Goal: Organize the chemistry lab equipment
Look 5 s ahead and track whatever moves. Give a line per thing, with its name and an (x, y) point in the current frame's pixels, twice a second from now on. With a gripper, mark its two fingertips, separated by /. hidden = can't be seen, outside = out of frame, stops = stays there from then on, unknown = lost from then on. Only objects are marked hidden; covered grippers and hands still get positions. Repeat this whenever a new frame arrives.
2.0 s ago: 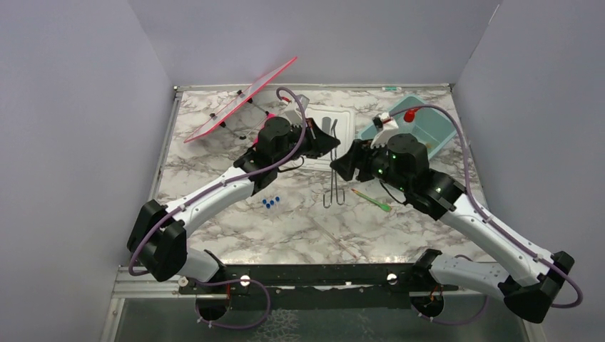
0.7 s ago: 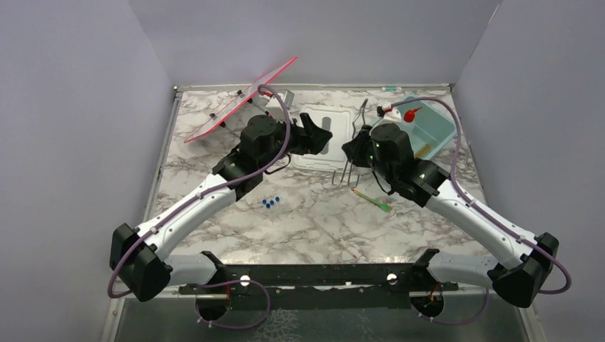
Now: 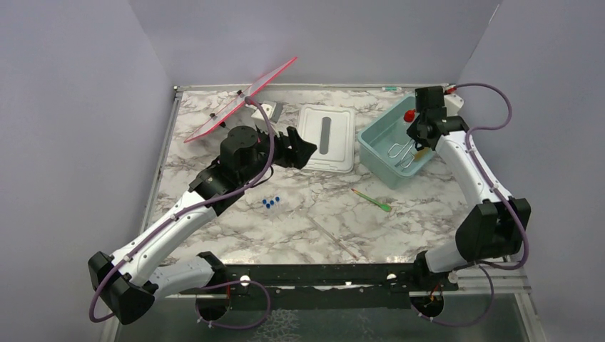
robot's left gripper: (295, 139)/(315, 145) (293, 140)/(314, 146) (291, 141)/(312, 147) (290, 141)/(311, 147) (274, 136)/(297, 140) (259, 136)/(284, 138) (255, 136)/(282, 140) stops
robot's right gripper: (416, 134)/(418, 136) (409, 147)/(411, 149) (403, 152)/(408, 156) (406, 137)/(415, 145) (373, 145)/(385, 148) (328, 222)/(341, 217) (329, 232)/(338, 227) (329, 231)/(335, 227) (330, 223)/(338, 218) (328, 232)/(333, 229) (332, 223)/(332, 223)

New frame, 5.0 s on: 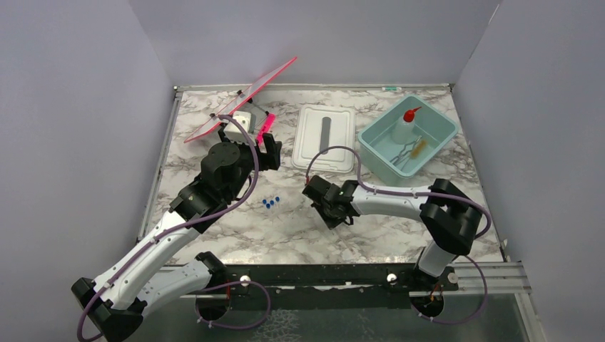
glass thermometer: (334, 231) (341, 197) (380, 144) (405, 145) (405, 153) stops
robot's left gripper: (253, 138)/(280, 142) (253, 133)/(281, 139) (246, 127)/(274, 134) (247, 132)/(274, 138) (250, 136)/(277, 139) (257, 134)/(283, 137) (261, 133)/(287, 137) (239, 134)/(266, 131) stops
robot's right gripper: (332, 222)/(332, 222) (322, 167)/(322, 167) (381, 114)/(381, 114) (421, 124)/(421, 124) (408, 146)/(408, 146) (402, 147)/(409, 153) (387, 127)/(398, 133) (324, 194)/(337, 190) (319, 239)/(328, 232) (321, 236)/(324, 234) (323, 223)/(323, 223)

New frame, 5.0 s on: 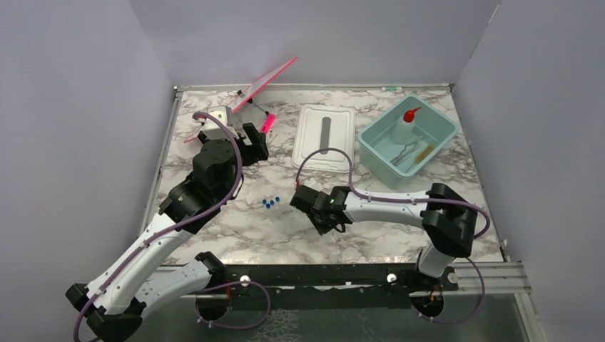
thin glass stirring rod: (316, 231) (327, 183) (392, 140) (398, 145) (394, 149) (393, 149) hidden (393, 148) stops
green plastic spatula set: hidden (372, 200) (372, 200) (372, 200) (372, 200) (372, 200) (372, 200) (372, 200) (372, 200) (367, 200) (351, 196)
robot's right gripper: (323, 226)/(323, 226) (330, 166)/(330, 166) (398, 127)/(398, 127) (413, 139)/(413, 139) (400, 154)/(401, 154) (400, 137)/(408, 144) (350, 147)/(360, 145) (354, 190)/(360, 184) (363, 198)/(367, 193) (362, 197)/(362, 196) (344, 195)/(344, 195)

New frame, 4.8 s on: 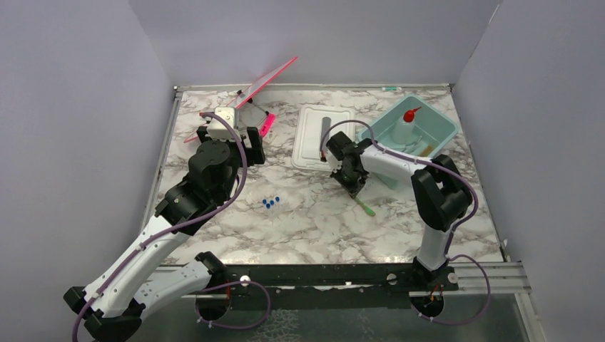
green plastic spatula set: (360, 201) (341, 189) (369, 150) (405, 142) (412, 156) (411, 158) (411, 157) (411, 157) hidden hidden (411, 157)
white plastic lid: (324, 138) (324, 138) (324, 138) (324, 138) (324, 138) (324, 138) (324, 138) (324, 138) (324, 139) (324, 140) (319, 158)
robot's left gripper: (230, 134)/(260, 135) (232, 135)/(261, 135) (231, 134)/(260, 135) (232, 134)/(262, 135) (235, 135)/(264, 136) (235, 135)/(264, 136) (250, 137)/(278, 140) stops
robot's right gripper: (353, 196)/(353, 196) (336, 195)/(336, 195) (352, 125)/(352, 125) (425, 130)/(425, 130) (413, 148)/(414, 148) (415, 140)/(420, 144) (361, 125)/(370, 127) (313, 163)/(324, 161) (294, 164)/(305, 161) (289, 168)/(300, 165) (291, 185)/(298, 184)

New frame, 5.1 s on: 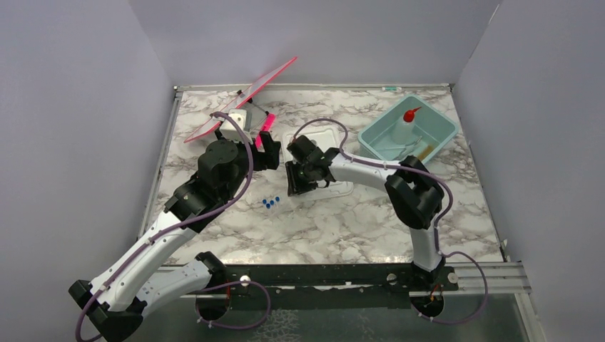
white plastic lid: (317, 163) (315, 168) (315, 169) (315, 169) (316, 168) (316, 144) (342, 112) (400, 99) (407, 123) (404, 129) (404, 132)
robot's left gripper: (252, 139)/(279, 142) (253, 140)/(280, 143) (255, 142)/(282, 145) (257, 143)/(283, 146) (266, 149)/(290, 150) (268, 151)/(291, 149) (267, 141)/(291, 140) stops
robot's right gripper: (290, 193)/(297, 192) (307, 167)/(315, 166) (340, 165)/(348, 165) (340, 171)/(346, 170) (342, 167)/(342, 167) (344, 141)/(344, 141) (361, 116)/(361, 116) (436, 121)/(436, 121) (431, 146)/(431, 146) (427, 148)/(427, 148) (425, 149)/(431, 152)

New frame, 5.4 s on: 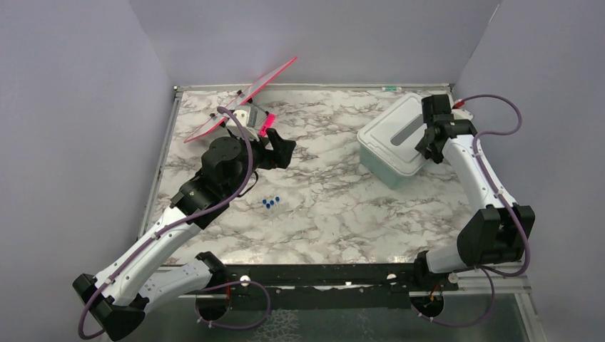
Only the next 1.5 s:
robot's left gripper: (270, 138)/(294, 141) (270, 138)/(294, 141) (261, 147)/(289, 149) (223, 159)/(256, 156)
robot's right gripper: (426, 154)/(434, 158) (425, 153)/(437, 160) (410, 142)/(423, 147) (412, 137)/(425, 142)

